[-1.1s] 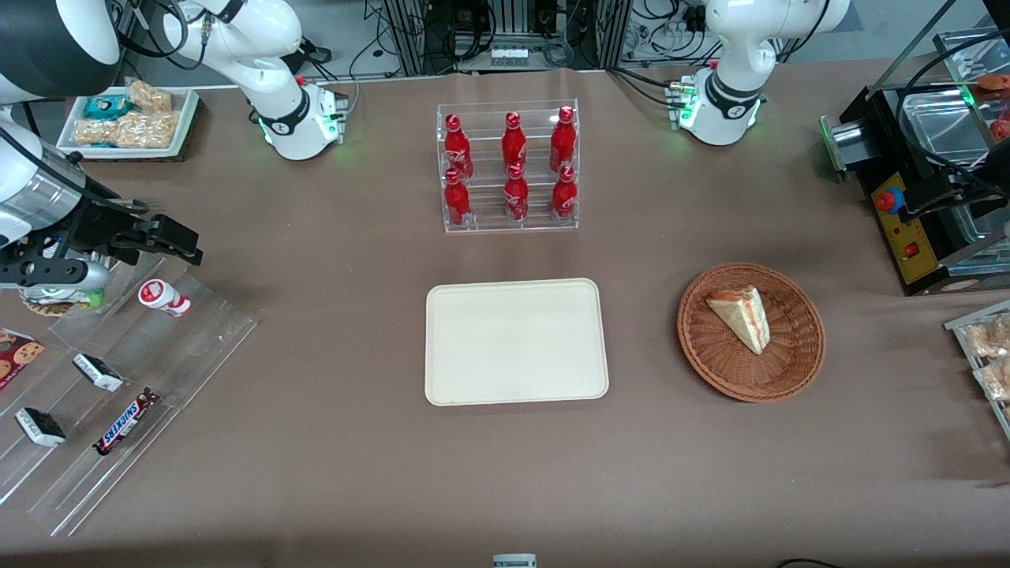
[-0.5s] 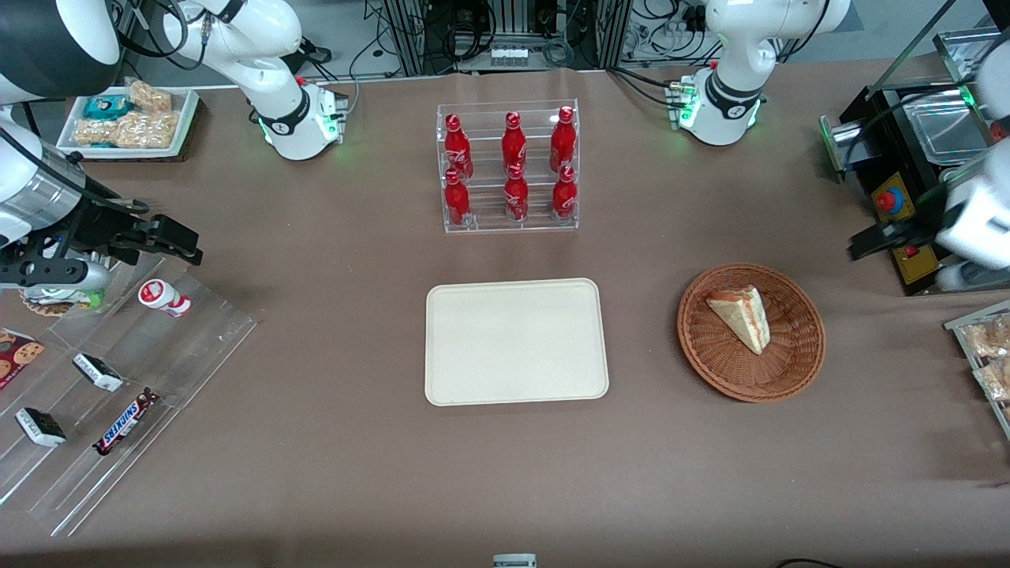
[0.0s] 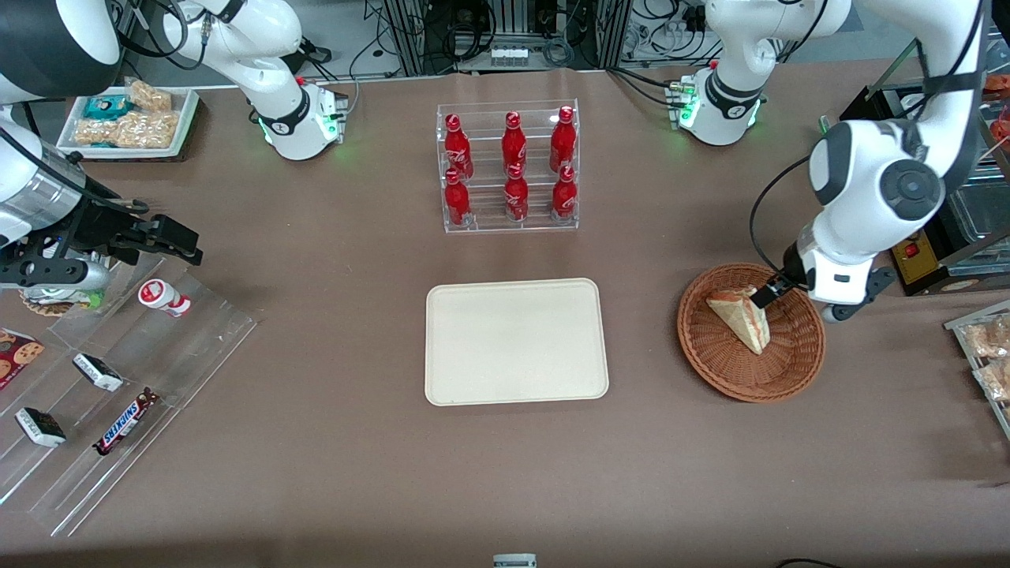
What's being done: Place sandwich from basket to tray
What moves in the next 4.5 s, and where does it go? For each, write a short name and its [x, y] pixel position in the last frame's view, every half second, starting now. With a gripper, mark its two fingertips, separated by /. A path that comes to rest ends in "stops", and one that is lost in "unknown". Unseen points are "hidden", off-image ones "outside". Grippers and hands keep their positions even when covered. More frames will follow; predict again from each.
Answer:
triangular sandwich: [742, 317] [742, 320] [745, 325] [727, 327] [579, 337] [530, 347] stops
gripper: [757, 302]/[791, 275] [735, 307]/[766, 281] [741, 310]/[751, 302] [728, 307]/[735, 303] [572, 304]/[579, 302] [527, 321]/[533, 320] [514, 331]/[550, 326] [628, 329]/[678, 305] [826, 250]/[883, 233] [904, 207]/[966, 202]

